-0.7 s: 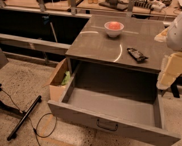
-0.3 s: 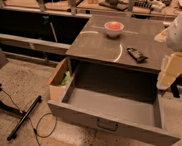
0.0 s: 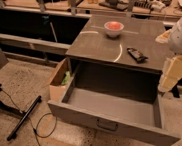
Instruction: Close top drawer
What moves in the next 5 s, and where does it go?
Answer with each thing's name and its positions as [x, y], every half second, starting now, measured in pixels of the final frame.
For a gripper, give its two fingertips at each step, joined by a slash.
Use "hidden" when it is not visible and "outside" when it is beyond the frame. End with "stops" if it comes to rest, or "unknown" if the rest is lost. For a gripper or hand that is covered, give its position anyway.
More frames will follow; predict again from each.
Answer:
robot gripper with yellow fingers: [156, 40]/[159, 90] [157, 60]/[157, 88] [159, 80]/[158, 92] [160, 101]/[161, 104] [160, 110]/[160, 114] [159, 115]/[159, 118] [159, 123]/[159, 127] [157, 130]/[157, 134] [153, 136]/[153, 140] [149, 139]/[149, 143] [144, 135]/[144, 139]

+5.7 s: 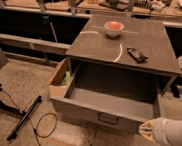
grey drawer with black handle: [114, 98] [115, 92] [115, 87] [116, 83] [117, 78] [117, 76] [118, 74] [118, 73] stops
robot gripper with yellow fingers: [140, 128]/[139, 131] [136, 120]/[135, 123] [131, 113]/[131, 116] [128, 106]/[128, 109] [124, 99]/[124, 102] [122, 95]/[122, 98] [121, 92]/[121, 95] [122, 89]/[122, 92] [123, 88]/[123, 91] [135, 96]/[135, 100] [143, 102]/[143, 105]

